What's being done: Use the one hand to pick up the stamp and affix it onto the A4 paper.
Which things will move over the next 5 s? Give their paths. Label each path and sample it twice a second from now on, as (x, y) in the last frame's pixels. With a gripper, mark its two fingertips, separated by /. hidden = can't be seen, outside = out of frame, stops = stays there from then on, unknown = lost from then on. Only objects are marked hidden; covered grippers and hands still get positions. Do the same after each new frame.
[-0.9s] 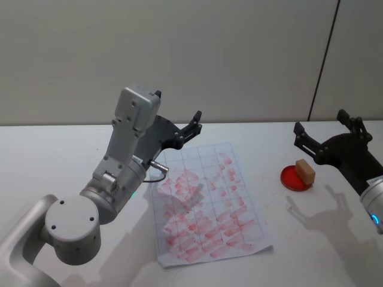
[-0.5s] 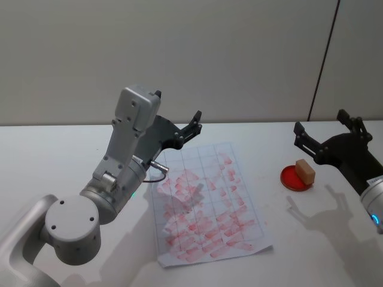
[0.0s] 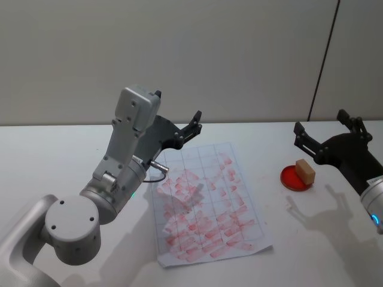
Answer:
wooden block stamp: (305, 172) (305, 172) (305, 172) (305, 172) (305, 172) (304, 172) (303, 174) (303, 174) (298, 150) (272, 136) (242, 151)
robot's right gripper: (294, 129)/(335, 116) (306, 125)/(346, 114) (321, 137)/(358, 129) (308, 152)/(342, 143) (293, 162)/(322, 153) (293, 170)/(308, 165) (296, 174)/(303, 171) (297, 174)/(304, 171) (293, 151)/(301, 148) (266, 132)/(274, 129) (236, 152)/(243, 148)

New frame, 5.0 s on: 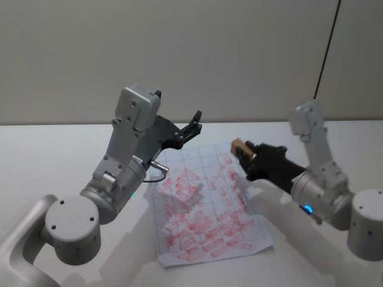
wooden block stamp: (242, 151) (227, 171) (223, 180) (223, 184) (225, 174) (231, 132) (263, 112) (282, 132) (286, 151) (291, 162) (296, 170)
robot's right gripper: (236, 152)/(243, 148) (221, 171)/(227, 167) (217, 182)/(223, 178) (219, 189)/(225, 184) (220, 186)/(226, 182) (225, 136)/(232, 132) (258, 116)/(266, 113) (277, 135)/(284, 133) (281, 155)/(288, 153) (287, 167)/(294, 164) (289, 172)/(299, 169)

